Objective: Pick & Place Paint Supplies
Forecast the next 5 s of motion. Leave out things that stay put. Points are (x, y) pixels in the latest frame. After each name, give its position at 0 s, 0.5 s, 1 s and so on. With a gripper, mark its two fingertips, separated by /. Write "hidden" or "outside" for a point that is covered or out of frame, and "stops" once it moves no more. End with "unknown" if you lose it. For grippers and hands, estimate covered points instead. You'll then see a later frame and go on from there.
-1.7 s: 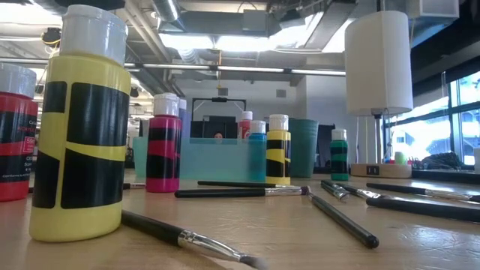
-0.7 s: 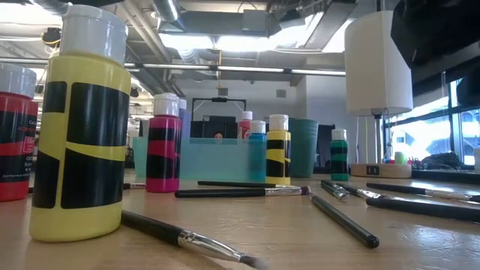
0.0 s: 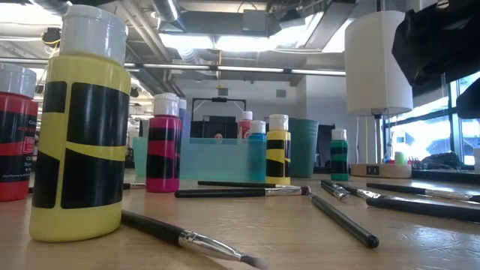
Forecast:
thick black-handled paintbrush: (444, 211) (444, 211) (444, 211) (444, 211) (443, 211) (440, 212) (446, 189) (430, 115) (340, 44) (276, 29) (250, 27)
robot's right gripper: outside outside outside outside outside outside outside outside (375, 43)/(375, 43) (306, 36)/(306, 36) (287, 37)/(287, 37)

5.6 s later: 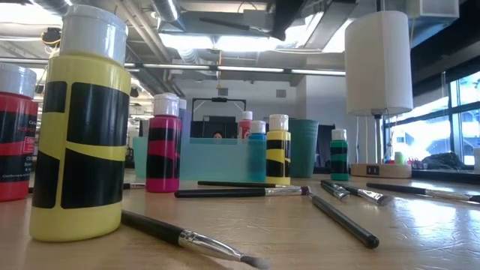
thick black-handled paintbrush: (240, 26) (232, 35) (205, 24) (194, 19) (190, 17) (189, 16) (188, 15) hidden hidden hidden hidden
robot's left gripper: outside outside (192, 5)/(191, 17) (198, 14)/(197, 27) (200, 19)/(198, 29) (197, 30)/(196, 33) (195, 30)/(195, 32) outside/(183, 0) outside outside outside
robot's right gripper: (277, 37)/(277, 37) (267, 45)/(267, 45) (238, 39)/(238, 39) (228, 32)/(228, 32) (225, 29)/(225, 29) (224, 27)/(224, 27) (227, 12)/(232, 19) outside outside outside outside

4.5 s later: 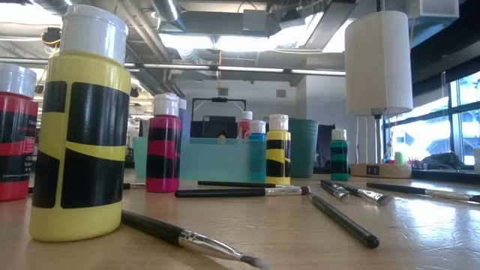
thick black-handled paintbrush: hidden hidden hidden hidden hidden hidden (327, 24) (330, 49) (305, 64) (296, 80) (295, 92)
robot's left gripper: outside outside outside outside outside (195, 2)/outside (183, 17)/(181, 12) (180, 25)/(177, 20) (178, 27)/(173, 22) (171, 36)/(165, 31) (171, 37)/(165, 31)
robot's right gripper: outside outside outside outside outside outside outside (327, 36)/(329, 36) (298, 50)/(301, 50) (287, 69)/(289, 68) (288, 77)/(290, 77)

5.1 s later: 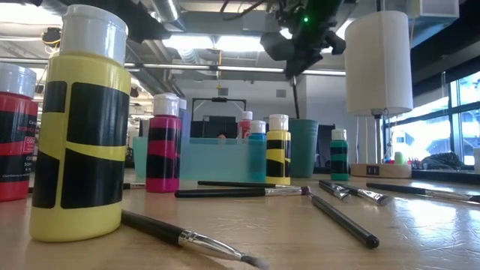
thick black-handled paintbrush: (295, 94) (299, 110) (299, 125) hidden hidden hidden hidden hidden hidden hidden hidden
robot's right gripper: (288, 79)/(290, 79) (291, 91)/(293, 90) (288, 97)/(293, 96) (273, 79)/(285, 77) (317, 30)/(320, 49) (413, 88)/(419, 96) (444, 141)/(459, 143) (452, 181)/(467, 176) (464, 201)/(477, 193) (469, 208)/(478, 200) (465, 207)/(468, 204)

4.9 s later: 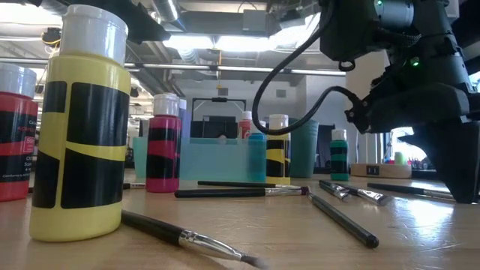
black paintbrush with long silver ferrule: (424, 192) (411, 191) (407, 172) hidden hidden hidden hidden hidden hidden hidden hidden
robot's left gripper: (170, 40)/(163, 34) (169, 38)/(162, 33) (167, 35)/(159, 29) outside outside outside outside outside outside outside outside
robot's right gripper: (466, 207)/(470, 204) (466, 205)/(467, 205) (454, 170)/(454, 170) (442, 70)/(442, 70) outside outside outside outside outside outside outside

